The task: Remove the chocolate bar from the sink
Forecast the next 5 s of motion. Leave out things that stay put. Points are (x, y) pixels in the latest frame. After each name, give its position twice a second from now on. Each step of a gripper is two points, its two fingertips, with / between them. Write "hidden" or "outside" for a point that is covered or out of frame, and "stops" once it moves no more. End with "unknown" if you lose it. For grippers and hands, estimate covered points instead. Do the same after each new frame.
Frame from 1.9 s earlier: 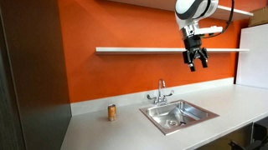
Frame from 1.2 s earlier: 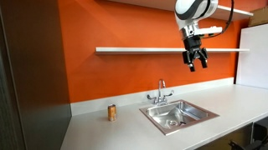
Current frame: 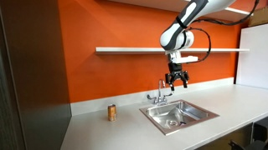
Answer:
gripper: (185, 88)/(174, 90) (182, 94)/(172, 97) (184, 102)/(174, 105) (183, 105)/(173, 108) (183, 108)/(173, 111) (183, 113)/(173, 116) (183, 119)/(173, 122) (186, 122)/(176, 125) (186, 122)/(176, 125) stops

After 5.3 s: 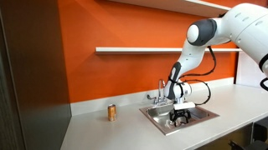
gripper: (187, 124)/(176, 126) (189, 124)/(177, 125) (188, 125)/(176, 125) (187, 125)/(175, 124) (187, 126)/(175, 125) (188, 127)/(176, 126) (188, 127)/(177, 126) (184, 128)/(179, 128) (183, 128)/(179, 128) (183, 127)/(179, 127) (184, 123)/(180, 122)

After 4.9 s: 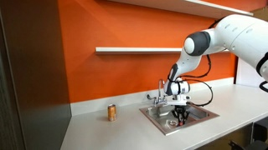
purple chocolate bar: (181, 123) (181, 117) (180, 113) (179, 111) (177, 108) (175, 106) (167, 105) (159, 106) (150, 110) (147, 116) (143, 121)
gripper: (184, 124)/(180, 123) (184, 118)/(180, 118) (183, 113)/(179, 113) (182, 110)/(178, 111) (179, 107)/(175, 108) (175, 103)/(172, 105) (167, 102)/(164, 104) (159, 104)/(157, 106) (151, 108)/(149, 110) (144, 114)/(143, 117) (143, 119)/(142, 122)

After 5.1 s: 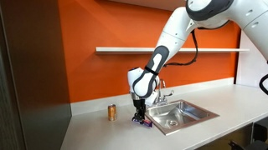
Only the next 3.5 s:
gripper: (143, 120)/(142, 123) (144, 122)/(142, 126) (147, 114)/(142, 122) (157, 110)/(151, 116) (173, 114)/(165, 120) (185, 116)/(175, 121) (191, 115)/(180, 120) (193, 115)/(181, 120)

